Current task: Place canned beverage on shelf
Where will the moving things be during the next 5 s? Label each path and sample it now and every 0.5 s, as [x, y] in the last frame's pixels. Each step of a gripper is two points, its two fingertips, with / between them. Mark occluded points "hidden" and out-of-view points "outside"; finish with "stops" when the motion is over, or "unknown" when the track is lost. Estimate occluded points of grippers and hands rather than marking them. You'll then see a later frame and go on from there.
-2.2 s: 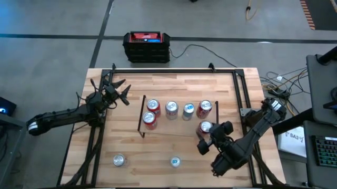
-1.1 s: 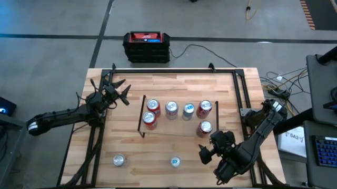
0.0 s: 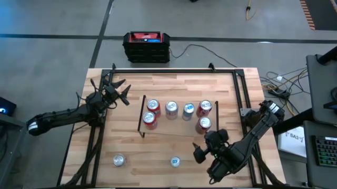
robot's right gripper: [193, 142]/[205, 133] [193, 149]/[205, 139] [192, 188]/[196, 171] outside/[193, 180] outside/[189, 175] [182, 188]/[188, 173] [182, 188]/[188, 173] [179, 183]/[186, 167] [200, 171]/[207, 154] [210, 158]/[216, 141] [203, 185]/[203, 167]

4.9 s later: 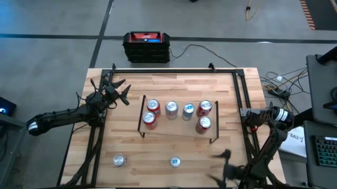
robot's left gripper: [126, 80]/[131, 84] [126, 80]/[131, 84] [126, 80]/[131, 84] [126, 80]/[131, 84] [126, 80]/[131, 84] [126, 80]/[131, 84] [126, 80]/[131, 84] [126, 80]/[131, 84] [126, 80]/[131, 84] [126, 80]/[131, 84] [134, 82]/[138, 87]
robot's right gripper: [205, 173]/[208, 156] outside/[192, 173] [211, 174]/[202, 157] [224, 166]/[213, 150] [237, 178]/[221, 167] [239, 173]/[223, 163] stops

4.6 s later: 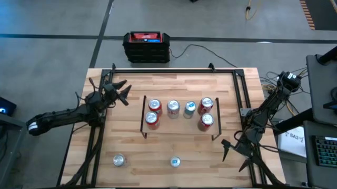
robot's left gripper: [127, 81]/[131, 85] [130, 78]/[135, 83] [139, 81]/[143, 85] [138, 80]/[143, 85] [117, 89]/[122, 93] [117, 120]/[122, 124] [130, 149]/[133, 156] [156, 169]/[158, 179] [165, 162]/[168, 171] [172, 158]/[176, 167] [172, 154]/[179, 166]

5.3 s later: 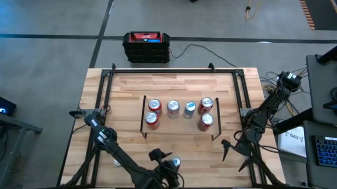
robot's left gripper: [172, 154]/[179, 166] [173, 154]/[181, 165] [174, 156]/[179, 166] [175, 159]/[178, 168] [180, 161]/[183, 170] [180, 158]/[186, 165] [171, 152]/[179, 157] [169, 152]/[177, 156] [170, 152]/[177, 158] [169, 154]/[176, 163] [172, 158]/[180, 168]

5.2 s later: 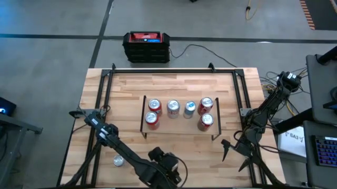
robot's left gripper: [170, 157]/[177, 167] [166, 162]/[172, 173] [162, 162]/[172, 168] [164, 161]/[176, 164] [164, 161]/[176, 165] [165, 158]/[177, 161] [167, 159]/[178, 161] [168, 161]/[179, 163] [167, 163]/[177, 164] [170, 163]/[179, 165] [170, 163]/[178, 159]

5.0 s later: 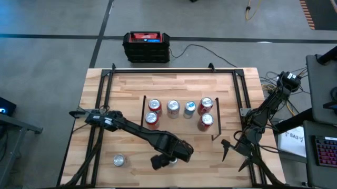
robot's left gripper: [170, 163]/[178, 159] [170, 165]/[176, 158] [173, 160]/[178, 151] [172, 158]/[176, 149] [172, 158]/[176, 149] [173, 155]/[178, 147] [172, 156]/[179, 146] [175, 160]/[181, 145] [175, 160]/[181, 146] [175, 160]/[181, 145] [173, 158]/[178, 143]

